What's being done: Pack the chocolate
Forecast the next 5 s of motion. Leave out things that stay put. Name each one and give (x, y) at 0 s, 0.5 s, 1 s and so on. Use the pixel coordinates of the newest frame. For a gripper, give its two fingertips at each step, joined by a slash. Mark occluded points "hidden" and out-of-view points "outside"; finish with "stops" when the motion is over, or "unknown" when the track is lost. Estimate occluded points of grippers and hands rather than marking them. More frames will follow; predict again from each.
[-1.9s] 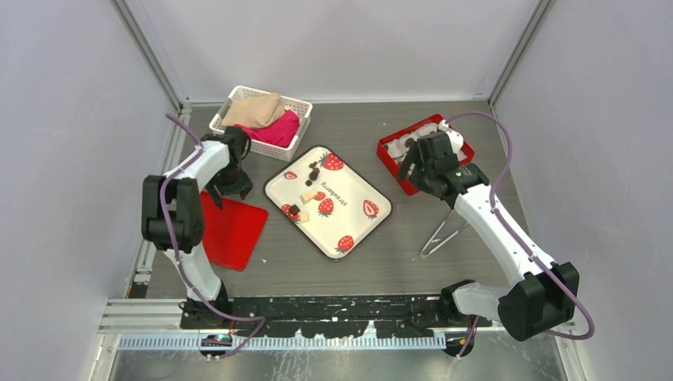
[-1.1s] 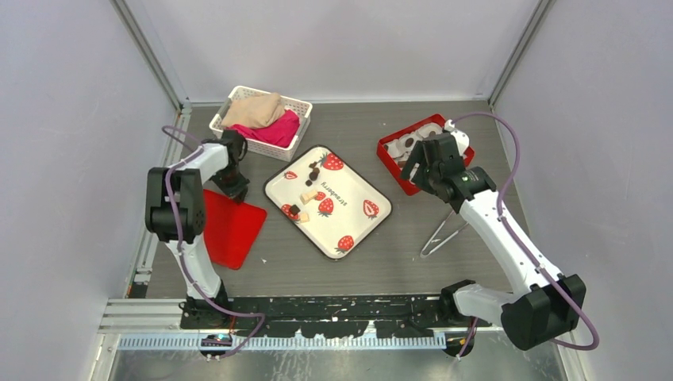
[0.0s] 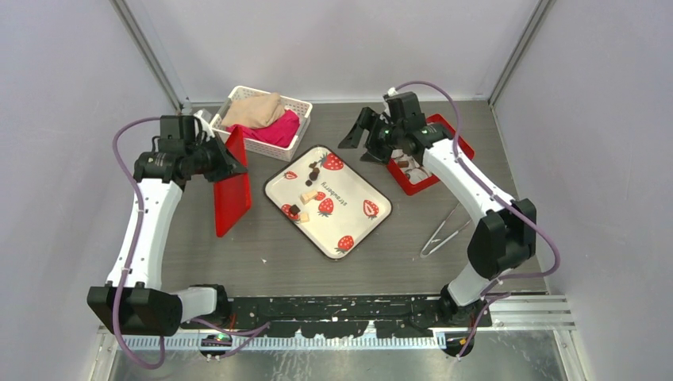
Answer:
red box lid: (231, 183) (256, 149) (264, 116) (258, 101) (253, 88) (253, 76) (254, 73) (253, 74) (255, 74) (269, 73) (294, 72)
robot's left gripper: (244, 170)/(245, 169) (263, 140)/(263, 140) (265, 110)/(265, 110) (259, 97)/(259, 97) (252, 83)/(252, 83) (249, 74)/(248, 74) (249, 70)/(249, 69) (236, 68)/(235, 67) (233, 72)/(232, 71) (228, 71)/(227, 71) (233, 90)/(221, 68)
robot's right gripper: (341, 146)/(360, 157) (320, 134)/(338, 146) (308, 120)/(315, 131) (300, 107)/(294, 119) (281, 95)/(267, 105) (269, 96)/(252, 106) (271, 90)/(253, 101) (275, 86)/(262, 95) (278, 85)/(268, 93) (279, 86)/(275, 89) (308, 80)/(307, 81)

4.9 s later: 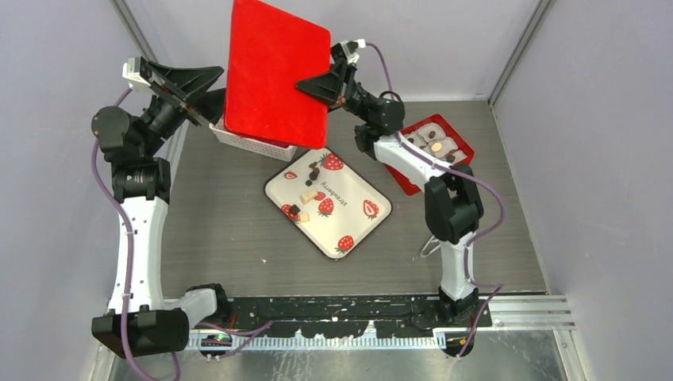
red box lid: (278, 74) (388, 74) (413, 124) (419, 129) (425, 136) (432, 143) (437, 158) (445, 173) (450, 180) (457, 188) (477, 196)
red box of chocolates: (425, 154) (425, 154) (425, 154) (425, 154) (426, 155) (430, 160) (436, 169) (445, 181) (450, 189) (453, 196) (453, 196)
metal tongs: (446, 231) (446, 231) (446, 231) (446, 231) (446, 231) (446, 231) (446, 231) (449, 235) (451, 240) stops
robot's left gripper: (233, 87)/(221, 67) (235, 113)/(235, 87) (311, 133)/(333, 123) (351, 142)/(370, 135) (363, 148)/(381, 139) (372, 157)/(389, 148) (378, 161)/(394, 152) (379, 162)/(396, 154) (381, 164)/(397, 155) (381, 166)/(398, 158) (385, 169)/(402, 163)
robot's right gripper: (298, 83)/(296, 84) (401, 80)/(400, 81) (420, 126)/(421, 127) (421, 127)/(422, 128) (428, 138)/(428, 139) (432, 144)/(433, 146) (440, 158)/(444, 174) (449, 170)/(458, 195) (453, 174)/(461, 199) (457, 184)/(466, 211) (456, 196)/(469, 224)

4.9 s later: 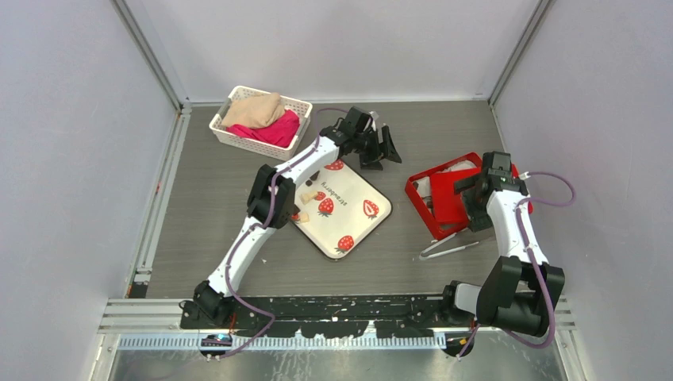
red box lid: (475, 196) (490, 199) (490, 199) (490, 199) (490, 199) (487, 200) (474, 207) (448, 215) (434, 211) (433, 221) (428, 251)
red box of chocolates: (453, 196) (453, 196) (453, 196) (453, 196) (453, 196) (452, 196) (442, 197) (423, 196) (410, 188) stops
strawberry-print tray: (328, 202) (328, 202) (328, 202) (328, 202) (328, 202) (322, 206) (304, 216) (291, 223) stops
robot's left gripper: (384, 169)/(401, 162) (389, 169)/(407, 162) (392, 174)/(410, 169) (366, 156)/(384, 152) (375, 171)/(391, 167) (364, 184)/(380, 181) (339, 191)/(355, 188) (328, 187)/(346, 184) (323, 185)/(342, 182) (333, 177)/(352, 176) (347, 189)/(368, 191)
robot's right gripper: (457, 195)/(469, 224) (451, 199)/(465, 227) (439, 196)/(455, 222) (408, 188)/(428, 198) (414, 193)/(428, 197) (412, 197)/(422, 200) (406, 197)/(409, 198) (380, 182)/(381, 182) (359, 169)/(370, 169) (430, 143)/(450, 154) (474, 198)/(491, 221)

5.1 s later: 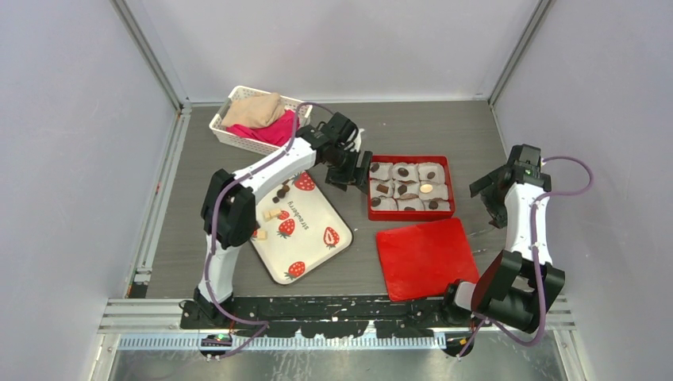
red box lid: (427, 259) (424, 259) (424, 259) (424, 259) (420, 261) (417, 262) (413, 260) (408, 257) (403, 253) (396, 242) (389, 240)
robot's left gripper: (348, 190)/(369, 193) (348, 219)/(367, 224) (354, 244)/(372, 250) (363, 251)/(381, 256) (364, 256)/(382, 260) (363, 260)/(382, 263) (358, 263)/(377, 266) (364, 255)/(383, 257) (370, 236)/(388, 237) (372, 222)/(389, 222) (375, 199)/(393, 197)
robot's right gripper: (474, 197)/(491, 221) (467, 202)/(483, 226) (442, 211)/(457, 235) (449, 207)/(467, 230) (444, 209)/(460, 232) (437, 210)/(450, 232) (435, 210)/(442, 225) (426, 209)/(431, 220) (423, 199)/(426, 210) (408, 183)/(410, 193) (398, 162)/(400, 172)

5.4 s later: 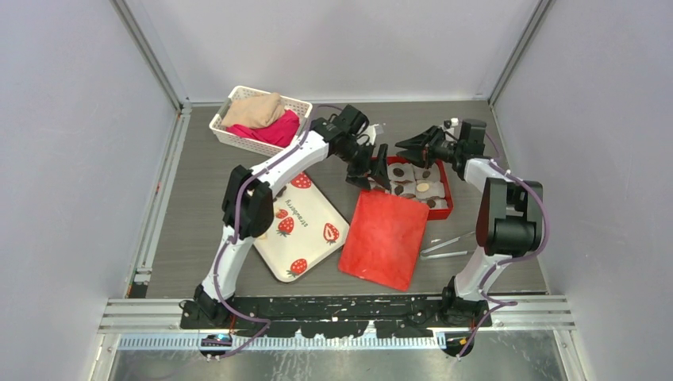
red box lid: (384, 239) (377, 255) (371, 266) (371, 266) (368, 265) (369, 261) (364, 247) (354, 217) (357, 190) (362, 168) (370, 156)
robot's left gripper: (371, 190)/(389, 187) (362, 186)/(381, 185) (326, 226)/(346, 226) (318, 260)/(340, 261) (328, 267)/(349, 267) (335, 265)/(352, 265) (349, 245)/(352, 244) (337, 215)/(339, 215) (335, 195)/(336, 194) (344, 169)/(345, 164) (342, 167)/(351, 150)
robot's right gripper: (396, 145)/(397, 153) (410, 153)/(419, 166) (401, 232)/(417, 248) (399, 246)/(416, 262) (391, 242)/(407, 259) (389, 241)/(405, 258) (386, 237)/(400, 254) (374, 216)/(385, 235) (372, 182)/(372, 191) (379, 154)/(378, 156) (387, 150)/(388, 152)

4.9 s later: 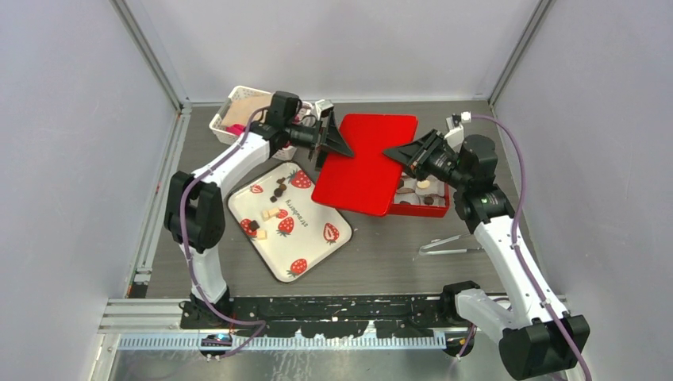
red box lid: (365, 164) (390, 125) (391, 109) (386, 111) (387, 117) (390, 117) (409, 162) (410, 170) (412, 174) (409, 176) (406, 177)
robot's left gripper: (345, 170)/(353, 154) (320, 150)/(332, 130) (342, 147)/(349, 122) (348, 139)/(351, 123) (352, 118)/(352, 115) (351, 109)/(351, 107) (379, 148)/(380, 146) (383, 158)/(384, 156) (384, 163)/(385, 161) (383, 163)/(385, 161) (370, 169)/(380, 160)
robot's right gripper: (384, 150)/(385, 153) (408, 127)/(409, 129) (398, 110)/(399, 113) (396, 107)/(397, 109) (399, 121)/(402, 133) (450, 133)/(470, 159) (464, 146)/(482, 173) (457, 157)/(476, 181) (449, 172)/(469, 192) (437, 170)/(454, 188) (431, 169)/(447, 186)

